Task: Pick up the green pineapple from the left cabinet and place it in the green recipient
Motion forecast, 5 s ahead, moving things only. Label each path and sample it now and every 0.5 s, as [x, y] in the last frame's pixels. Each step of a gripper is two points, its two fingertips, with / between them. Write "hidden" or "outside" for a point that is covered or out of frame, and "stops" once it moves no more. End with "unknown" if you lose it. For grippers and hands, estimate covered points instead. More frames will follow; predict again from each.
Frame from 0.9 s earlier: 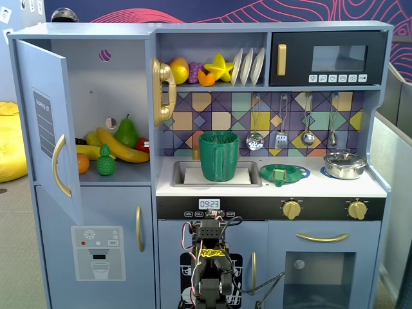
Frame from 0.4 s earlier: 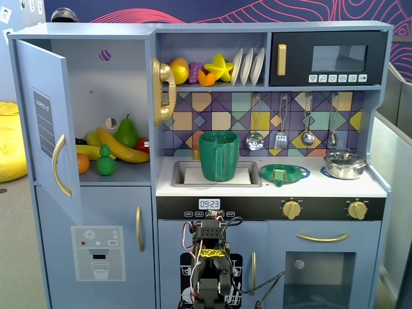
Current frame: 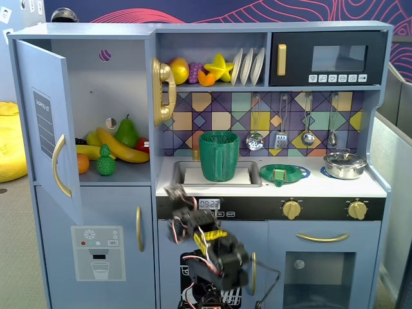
green toy pineapple: [106, 162] [106, 162] [106, 162] [106, 162] [106, 161] [106, 160] [106, 158] [119, 150] [168, 118] [214, 108] hidden
gripper: [173, 229]/[174, 229] [134, 164]/[137, 163] [124, 156]/[141, 152] [115, 158]/[131, 152] [113, 155]/[130, 149] [114, 152]/[131, 146] [103, 147]/[109, 145] [112, 136]/[117, 133] [165, 101]/[171, 98] [213, 95]/[219, 94] [220, 113]/[227, 112]

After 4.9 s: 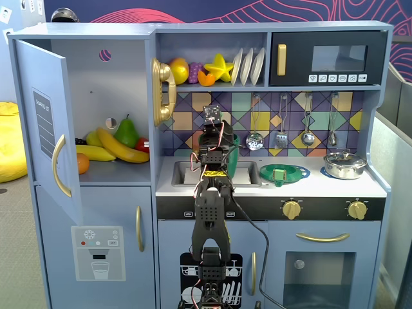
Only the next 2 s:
gripper: [217, 110]/[222, 110] [220, 114]/[232, 114] [209, 126]/[219, 125] [214, 227]/[220, 227] [212, 268]/[212, 268]

